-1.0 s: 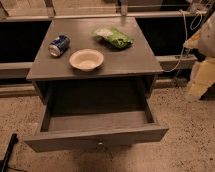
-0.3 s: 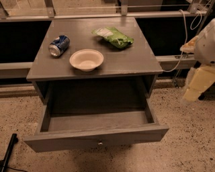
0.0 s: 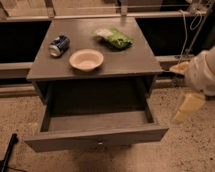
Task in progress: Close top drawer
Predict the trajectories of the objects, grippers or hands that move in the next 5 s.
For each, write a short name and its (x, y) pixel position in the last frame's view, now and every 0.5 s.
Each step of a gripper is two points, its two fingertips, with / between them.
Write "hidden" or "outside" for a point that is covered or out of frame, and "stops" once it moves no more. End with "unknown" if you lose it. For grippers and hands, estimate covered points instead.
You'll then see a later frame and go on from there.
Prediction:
grey top drawer: (97, 115) (97, 115) (97, 115) (97, 115) (97, 115) (97, 115) (97, 114) (97, 111) (97, 107) (97, 107) (97, 105)
robot gripper: (170, 69)/(174, 122) (165, 75)/(166, 127) (153, 95)/(157, 145) (140, 122)/(145, 148) (133, 144)/(134, 148) (126, 143)/(127, 145) (123, 139)/(123, 141) (121, 135)/(121, 137) (119, 130)/(119, 133) (118, 129)/(118, 132) (117, 127)/(117, 129)

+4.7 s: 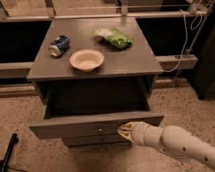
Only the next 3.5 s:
grey top drawer: (97, 106) (97, 104) (97, 101) (97, 98) (97, 96) (96, 94) (96, 93) (96, 91)
robot gripper: (118, 129)/(118, 131) (116, 126)/(116, 128) (114, 122)/(114, 125) (112, 119)/(112, 121) (110, 115)/(110, 117) (110, 112)/(110, 114) (109, 110)/(109, 112) (107, 108)/(107, 111)

